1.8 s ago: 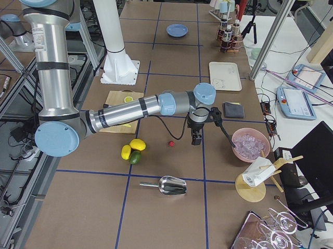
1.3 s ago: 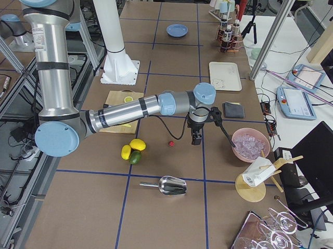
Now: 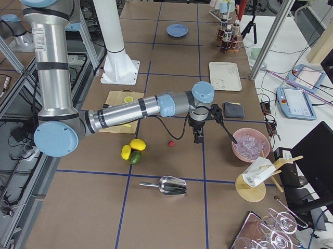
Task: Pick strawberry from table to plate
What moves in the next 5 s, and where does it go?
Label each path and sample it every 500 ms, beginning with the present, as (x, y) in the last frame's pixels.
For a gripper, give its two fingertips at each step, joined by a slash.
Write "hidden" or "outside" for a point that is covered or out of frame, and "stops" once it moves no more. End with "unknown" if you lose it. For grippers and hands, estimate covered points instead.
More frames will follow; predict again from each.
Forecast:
blue plate: (177, 31) (177, 31) (177, 31) (177, 31) (177, 31) (178, 31) (181, 32) (183, 34) (182, 44) (180, 56) (177, 69)
robot's left gripper: (191, 2)/(188, 5) (188, 11)/(185, 14) (185, 17)/(183, 21) (181, 22)/(179, 26) (179, 25)/(177, 28) (178, 27)/(178, 28) (179, 28)/(178, 28) (183, 29)/(183, 29) (182, 39)/(182, 39) (175, 58)/(175, 59) (176, 65)/(176, 65)

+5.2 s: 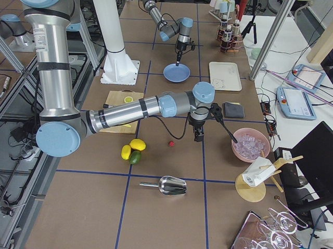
small red strawberry: (171, 144) (171, 144) (171, 144) (171, 144) hidden hidden hidden hidden hidden hidden (179, 86)
robot's left gripper: (176, 66)/(176, 66) (176, 66)/(175, 67) (183, 55)/(182, 57) (185, 48)/(185, 49) (187, 47)/(186, 48) (187, 47)/(186, 48) (187, 47)/(186, 48) (187, 47)/(186, 48) (187, 47)/(186, 48) (187, 44)/(186, 45) (188, 40)/(187, 41)
robot's right gripper: (191, 125)/(196, 140) (191, 125)/(196, 140) (190, 124)/(195, 139) (186, 125)/(190, 140) (179, 130)/(181, 144) (173, 136)/(174, 150) (170, 137)/(171, 150) (171, 140)/(171, 148) (172, 137)/(173, 142) (179, 113)/(179, 117) (180, 82)/(179, 87)

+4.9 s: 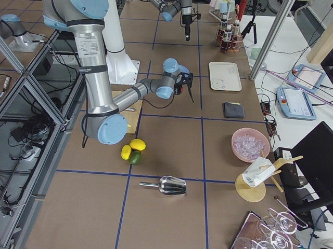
small red strawberry: (180, 90) (176, 72) (176, 71) (176, 72) stops
robot's left gripper: (188, 41)/(187, 42) (189, 39)/(187, 40) (189, 39)/(187, 40) (189, 39)/(187, 40) (189, 39)/(187, 40) (189, 39)/(187, 40) (189, 39)/(187, 40) (190, 37)/(188, 39) (194, 27)/(190, 30) (198, 15)/(193, 19) (202, 1)/(197, 6)
robot's right gripper: (181, 89)/(180, 93) (176, 70)/(175, 74) (175, 70)/(174, 74) (176, 71)/(175, 75) (176, 73)/(175, 76) (177, 73)/(176, 76) (177, 72)/(175, 77) (180, 67)/(177, 76) (185, 71)/(182, 80) (190, 88)/(190, 99) (194, 108)/(196, 121)

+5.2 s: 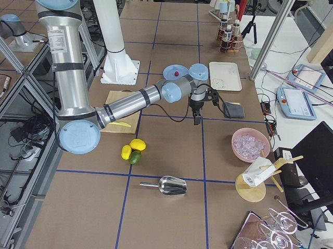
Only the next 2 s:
robot's left gripper: outside/(196, 2) outside stops
robot's right gripper: (193, 116)/(195, 129) (187, 139)/(190, 155) (179, 147)/(181, 164) stops

